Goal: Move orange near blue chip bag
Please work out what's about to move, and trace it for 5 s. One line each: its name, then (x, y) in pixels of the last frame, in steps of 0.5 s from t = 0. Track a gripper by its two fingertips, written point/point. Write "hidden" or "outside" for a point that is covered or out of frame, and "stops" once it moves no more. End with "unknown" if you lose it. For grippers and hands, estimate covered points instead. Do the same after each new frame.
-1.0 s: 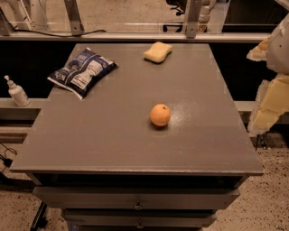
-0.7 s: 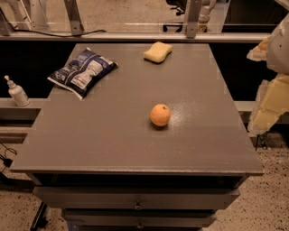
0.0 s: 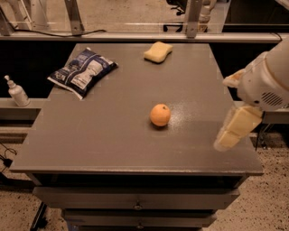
orange: (160, 115) (160, 115) (160, 115) (160, 115) (160, 115) (160, 115) (160, 113) (162, 106) (165, 92) (160, 91) (142, 88)
robot gripper: (218, 147)/(224, 82) (201, 143)/(211, 85) (183, 140)/(198, 88) (169, 136)/(186, 89) (158, 134)/(178, 88) (155, 129)/(168, 100) (156, 124)/(163, 104) (157, 117)/(164, 99) (161, 104)/(168, 85) (156, 103)/(162, 84) (139, 100)/(146, 81)

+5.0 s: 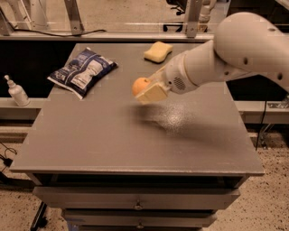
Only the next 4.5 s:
orange: (142, 88) (124, 84) (108, 82) (101, 81) (99, 80) (98, 79) (98, 77) stops
robot gripper: (139, 100)/(146, 81) (120, 95)/(128, 77) (104, 93)/(112, 75) (98, 91)/(106, 74) (97, 90)/(104, 74) (95, 89)/(102, 73) (95, 87)/(102, 72) (95, 88)/(105, 67) (93, 96)/(111, 60) (111, 90)/(128, 51)

